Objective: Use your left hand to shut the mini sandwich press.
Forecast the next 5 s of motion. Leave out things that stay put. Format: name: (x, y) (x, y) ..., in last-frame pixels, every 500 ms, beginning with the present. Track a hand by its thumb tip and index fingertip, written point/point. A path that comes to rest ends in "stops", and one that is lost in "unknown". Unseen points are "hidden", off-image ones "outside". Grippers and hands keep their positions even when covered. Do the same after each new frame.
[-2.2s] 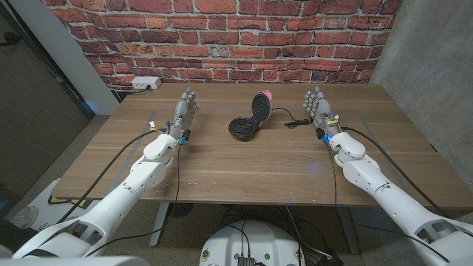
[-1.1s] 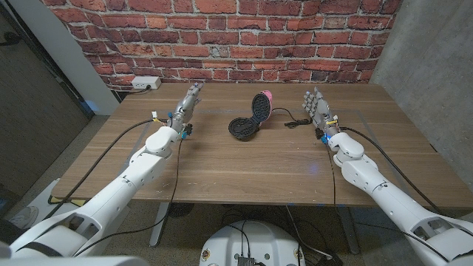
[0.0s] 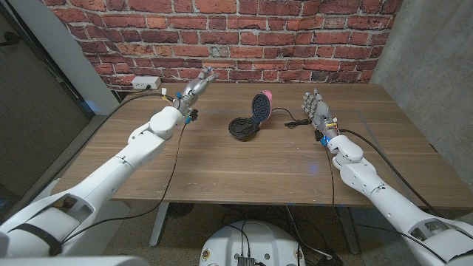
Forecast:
left robot hand: (218, 75)/(211, 69) (226, 69)/(217, 57) (236, 63)/(227, 50) (246, 59)/(237, 45) (254, 59)/(247, 43) (262, 60)/(257, 41) (269, 62)/(266, 42) (273, 67)/(273, 49) (278, 72)/(279, 55) (273, 80)/(277, 65) (266, 87)/(274, 73)

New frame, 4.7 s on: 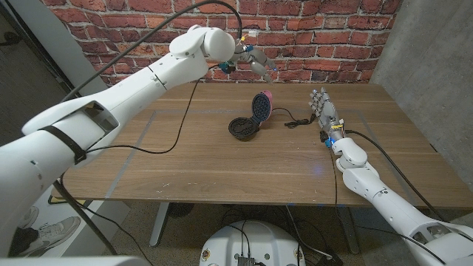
left robot hand: (270, 83)/(276, 69) (264, 90)/(273, 75) (262, 92)/(273, 80) (260, 94)/(273, 84) (259, 97)/(274, 89) (259, 101)/(275, 94) (259, 103)/(273, 98) (260, 103)/(271, 100) (259, 102)/(269, 101) (257, 102)/(268, 102) (255, 104)/(266, 102)

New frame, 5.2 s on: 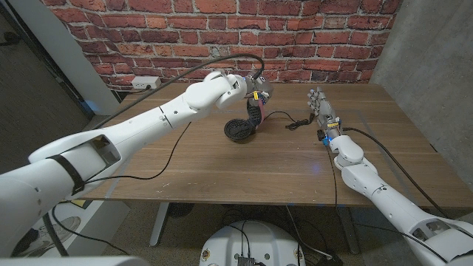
left robot hand: (253, 106)/(265, 103) (250, 112)/(261, 103) (245, 120)/(258, 104) (243, 126)/(256, 106) (242, 130)/(252, 109) (244, 130)/(247, 111) (253, 127)/(245, 110) (254, 119)/(244, 103) (251, 108)/(242, 87) (247, 100)/(239, 81) (240, 94)/(232, 77)
right robot hand: (319, 88)/(312, 90) (317, 87)/(310, 90) (314, 86)/(308, 89) (311, 85)/(306, 88) (309, 83)/(305, 87) (307, 83)/(304, 86) (306, 82)/(303, 85) (305, 82)/(302, 84) (303, 82)/(300, 83) stops

